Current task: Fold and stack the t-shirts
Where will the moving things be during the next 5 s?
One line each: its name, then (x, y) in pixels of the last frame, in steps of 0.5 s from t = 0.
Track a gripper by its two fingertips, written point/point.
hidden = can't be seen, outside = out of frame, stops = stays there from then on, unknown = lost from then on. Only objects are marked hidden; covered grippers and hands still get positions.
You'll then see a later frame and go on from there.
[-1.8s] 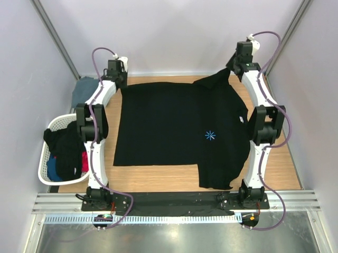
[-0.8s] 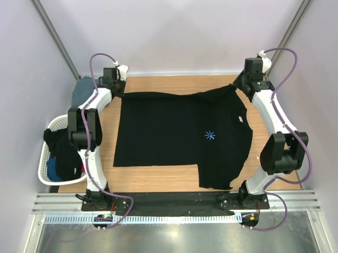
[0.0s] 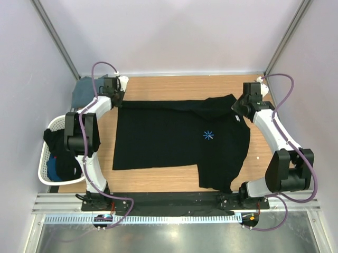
robot's left gripper: (117, 102)/(117, 102) (117, 108)/(117, 108) (117, 111)/(117, 111) (118, 113)/(118, 113) (119, 115)/(119, 115) (119, 115)/(119, 115) (119, 118)/(119, 118) stops
robot's right gripper: (236, 109)/(236, 109) (234, 118)/(234, 118) (235, 110)/(236, 110) (236, 112)/(236, 112) (233, 130)/(233, 130) (232, 131)/(232, 131) (231, 132)/(231, 132) (228, 139)/(228, 139) (220, 139)/(220, 139) (218, 140)/(218, 140) (218, 140)/(220, 141)

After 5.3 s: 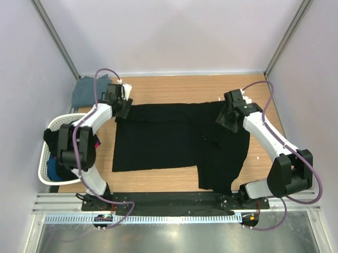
robot's left gripper: (113, 110)/(124, 114) (122, 107)/(135, 104) (122, 119)/(132, 114) (122, 121)/(131, 115) (122, 121)/(132, 115) (122, 121)/(132, 115) (119, 121)/(127, 116) (122, 112)/(126, 109) (127, 118)/(132, 116) (126, 121)/(131, 118) (129, 108)/(138, 104)
robot's right gripper: (220, 124)/(228, 129) (226, 114)/(234, 119) (228, 112)/(235, 117) (231, 107)/(238, 112) (232, 105)/(235, 107) (242, 108)/(242, 108) (241, 106)/(245, 109) (240, 102)/(246, 105) (230, 112)/(235, 115) (229, 114)/(235, 117) (223, 104)/(230, 109)

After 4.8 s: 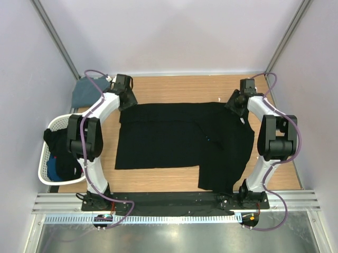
black t-shirt: (189, 141) (190, 136) (190, 131) (191, 126) (191, 123) stops
robot's left gripper: (126, 108)/(134, 104) (131, 113)/(139, 110) (131, 104)/(139, 100) (135, 95)/(142, 90) (136, 89)/(143, 83) (125, 58)/(136, 51) (128, 124)/(142, 116) (119, 149)/(130, 140) (119, 146)/(125, 141) (122, 143)/(123, 142) (124, 140)/(124, 140)
robot's right gripper: (225, 109)/(232, 113) (223, 108)/(230, 112) (223, 97)/(229, 101) (224, 91)/(230, 95) (223, 87)/(231, 92) (232, 56)/(248, 66) (230, 118)/(245, 129) (230, 132)/(244, 144) (229, 134)/(244, 146) (231, 137)/(246, 150) (228, 159)/(242, 172)

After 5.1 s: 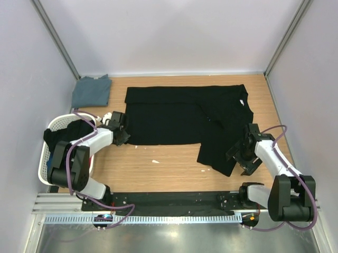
black t-shirt: (191, 122) (191, 122) (191, 122) (191, 122) (191, 122) (191, 122) (191, 120) (190, 117) (189, 114) (189, 112) (189, 110)
robot's left gripper: (124, 141)/(124, 141) (123, 142)/(123, 142) (123, 142)/(123, 142) (124, 142)/(124, 142) (124, 141)/(124, 141) (124, 141)/(124, 141) (123, 142)/(123, 142) (123, 132)/(123, 132) (124, 127)/(124, 127) (124, 128)/(124, 127) (123, 124)/(123, 124)
robot's right gripper: (228, 161)/(241, 174) (224, 172)/(234, 181) (225, 172)/(229, 175) (226, 165)/(236, 174) (228, 170)/(235, 177) (229, 172)/(231, 174) (230, 158)/(230, 158) (230, 140)/(230, 140) (231, 121)/(231, 121) (235, 112)/(235, 112) (234, 106)/(234, 106)

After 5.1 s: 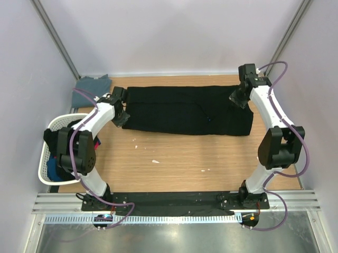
robot's left gripper: (122, 124)/(122, 124) (121, 122)/(121, 122) (122, 121)/(122, 121) (122, 120)/(122, 120) (123, 118)/(123, 118) (123, 116)/(123, 116) (123, 115)/(123, 115) (124, 112)/(124, 112) (120, 111)/(127, 107) (124, 102)/(139, 93) (145, 113)/(160, 106)
robot's right gripper: (233, 105)/(233, 105) (234, 97)/(234, 97) (233, 96)/(233, 96) (232, 89)/(232, 89) (227, 90)/(227, 90) (228, 87)/(228, 87) (227, 88)/(227, 88) (228, 86)/(228, 86) (222, 80)/(229, 84) (224, 88)/(238, 95) (241, 106)/(251, 113)

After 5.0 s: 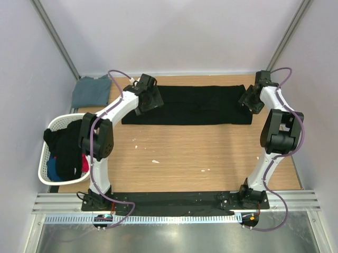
robot's left gripper: (145, 113)/(160, 106) (143, 120)/(158, 113) (141, 120)/(155, 113) (138, 121)/(151, 113) (135, 121)/(149, 114) (133, 122)/(147, 114) (131, 122)/(146, 115) (133, 117)/(148, 110) (159, 105)/(175, 99) (186, 102)/(201, 100) (178, 109)/(193, 106)
robot's right gripper: (241, 106)/(251, 113) (246, 108)/(256, 114) (244, 119)/(252, 126) (249, 119)/(254, 123) (247, 119)/(250, 122) (251, 120)/(254, 122) (250, 120)/(253, 123) (238, 100)/(242, 103) (222, 108)/(225, 110) (222, 103)/(225, 105) (218, 106)/(221, 108)

